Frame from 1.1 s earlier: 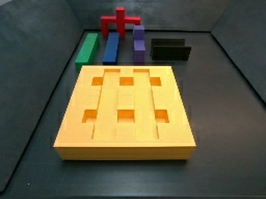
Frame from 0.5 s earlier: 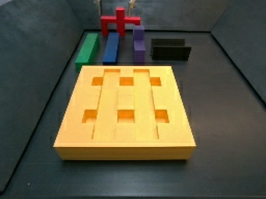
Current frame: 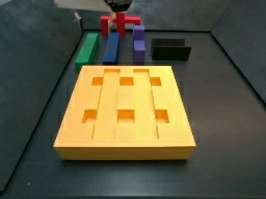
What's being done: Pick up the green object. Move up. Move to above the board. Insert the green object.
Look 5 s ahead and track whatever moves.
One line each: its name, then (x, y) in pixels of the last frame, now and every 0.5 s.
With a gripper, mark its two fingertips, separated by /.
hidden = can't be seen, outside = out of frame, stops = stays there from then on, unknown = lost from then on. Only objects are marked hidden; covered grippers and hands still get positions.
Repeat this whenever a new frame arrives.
green rectangular bar: (87, 52) (87, 52) (87, 52) (87, 52) (85, 52) (85, 52) (85, 52) (82, 40) hidden hidden hidden
robot gripper: (81, 33)/(109, 34) (78, 43)/(105, 44) (76, 49)/(102, 50) (78, 49)/(99, 50) (81, 48)/(93, 49) (80, 48)/(92, 49) (80, 48)/(92, 49) (78, 35)/(90, 37) outside outside outside

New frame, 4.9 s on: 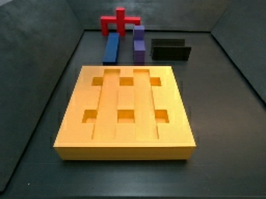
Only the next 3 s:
green rectangular bar: hidden hidden (91, 2) (87, 43) (100, 70) (102, 88) (104, 98)
robot gripper: outside outside outside (79, 30)/(107, 32) (90, 63)/(116, 64) (92, 80)/(115, 81) (95, 89)/(117, 90)

